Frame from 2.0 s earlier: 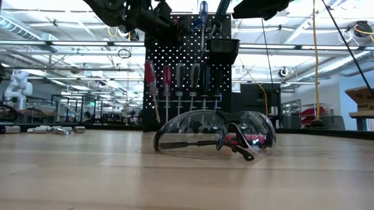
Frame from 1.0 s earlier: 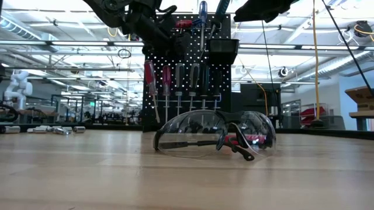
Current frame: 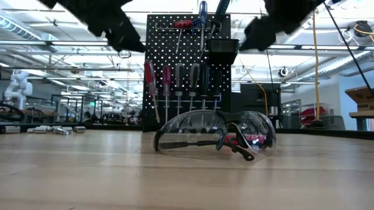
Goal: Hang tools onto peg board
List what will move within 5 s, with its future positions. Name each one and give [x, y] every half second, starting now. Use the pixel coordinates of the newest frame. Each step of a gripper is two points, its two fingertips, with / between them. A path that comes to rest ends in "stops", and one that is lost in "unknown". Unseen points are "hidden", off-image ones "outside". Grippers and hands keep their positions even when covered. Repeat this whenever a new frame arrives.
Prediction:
red T-handle hex key: [243, 140] [243, 140] [243, 140] [243, 140] [243, 116] hidden hidden hidden hidden hidden hidden
robot's left gripper: [146, 49]/[139, 39] [160, 48]/[153, 42] [160, 49]/[153, 43] [156, 58]/[148, 53] [156, 59]/[148, 53] [162, 35]/[153, 25] outside outside outside outside outside
robot's right gripper: [248, 41]/[239, 50] [246, 111]/[229, 99] [240, 117]/[222, 111] [241, 146]/[228, 144] [247, 139]/[247, 139] [215, 13]/[215, 13] outside outside outside outside outside

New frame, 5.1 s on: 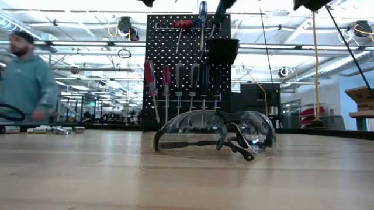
red T-handle hex key: hidden hidden [170, 10] [169, 17] [173, 22] [175, 25] [174, 22] [173, 22] [172, 22] [172, 25] [172, 30]
robot's left gripper: outside [174, 8]/[174, 8] [169, 24]/[170, 24] [171, 32]/[171, 32] [176, 35]/[176, 35] [176, 39]/[176, 39] [174, 36]/[174, 36] [172, 34]/[172, 34] [170, 36]/[170, 36] [171, 39]/[171, 39] [170, 44]/[172, 44]
robot's right gripper: outside [213, 4]/[215, 10] [214, 8]/[216, 16] [214, 8]/[216, 16] [214, 9]/[216, 16] [215, 13]/[217, 20] stops

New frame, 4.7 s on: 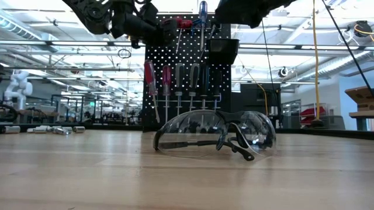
clear safety glasses: [215, 134] [215, 134] [215, 134] [215, 134] [215, 134] [215, 134] [228, 134] [230, 111] [214, 52] [194, 19] [169, 16]
robot's left gripper: [171, 41]/[171, 41] [170, 46]/[172, 46] [162, 41]/[170, 41] [148, 42]/[147, 35] [150, 42]/[135, 29] [173, 65]/[163, 60] [173, 65]/[163, 59] [173, 65]/[163, 59] [170, 31]/[166, 21] [155, 27]/[156, 19] [143, 51]/[148, 48]
robot's right gripper: [215, 14]/[217, 21] [215, 13]/[217, 20] [216, 16]/[217, 23] [212, 14]/[212, 23] [228, 79]/[229, 92] [253, 122]/[250, 128] [263, 151]/[253, 147] [252, 136]/[251, 135] [230, 56]/[230, 56] [200, 26]/[201, 26] [173, 27]/[173, 27]

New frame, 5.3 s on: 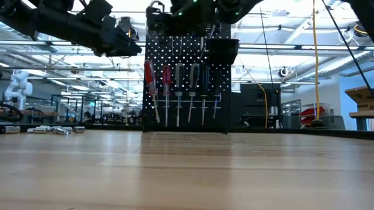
clear safety glasses: [159, 22] [156, 33] [156, 33] [156, 31] [157, 34] [158, 36] [158, 38] [158, 41] stops
robot's right gripper: [163, 33]/[164, 33] [159, 43]/[159, 43] [161, 44]/[161, 44] [164, 40]/[165, 40] [168, 43]/[168, 43] [165, 47]/[165, 47] [168, 51]/[168, 51] [167, 53]/[168, 54] [165, 53]/[170, 54] [156, 48]/[169, 50] [158, 44]/[171, 42]

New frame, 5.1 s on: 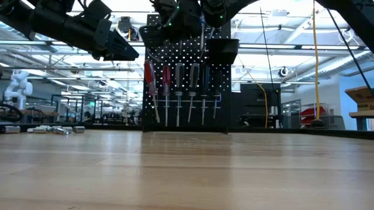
silver metal socket: [79, 130] [79, 130] [79, 130] [79, 130] [79, 130] [79, 130] [80, 130] [80, 130] [81, 130] [84, 129] [92, 129]
robot's left gripper: [136, 58]/[139, 55] [135, 60]/[138, 58] [139, 56]/[140, 52] [146, 5]/outside outside [154, 2]/outside [124, 77]/[122, 65] [84, 105]/[92, 106] [84, 111]/[93, 111] [81, 132]/[91, 133] [94, 131]/[101, 131]
robot's right gripper: [157, 44]/[170, 40] [163, 36]/[172, 34] [229, 23]/[232, 25] outside outside outside outside outside outside/[209, 2] stops

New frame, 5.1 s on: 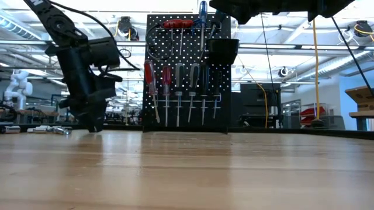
silver metal socket: [94, 129] [92, 129] [92, 129] [92, 129] [93, 129] [101, 115] [122, 79] [146, 34] [149, 34] stops
robot's left gripper: [94, 131]/[101, 131] [110, 110]/[114, 111] [95, 109]/[101, 110] [92, 125]/[95, 127] [90, 133]/[92, 135] [90, 130]/[91, 131] [113, 94]/[112, 90] [146, 36]/[143, 30] [149, 35]/[145, 27] [154, 38]/[150, 31] [153, 31]/[149, 23]
robot's right gripper: outside/[209, 4] outside/[209, 8] [209, 1]/[209, 9] [209, 2]/[209, 10] [209, 3]/[209, 10] [209, 3]/[209, 10] outside [184, 5]/[176, 10] [151, 23]/[144, 28] [148, 24]/[143, 27] [148, 33]/[146, 33]

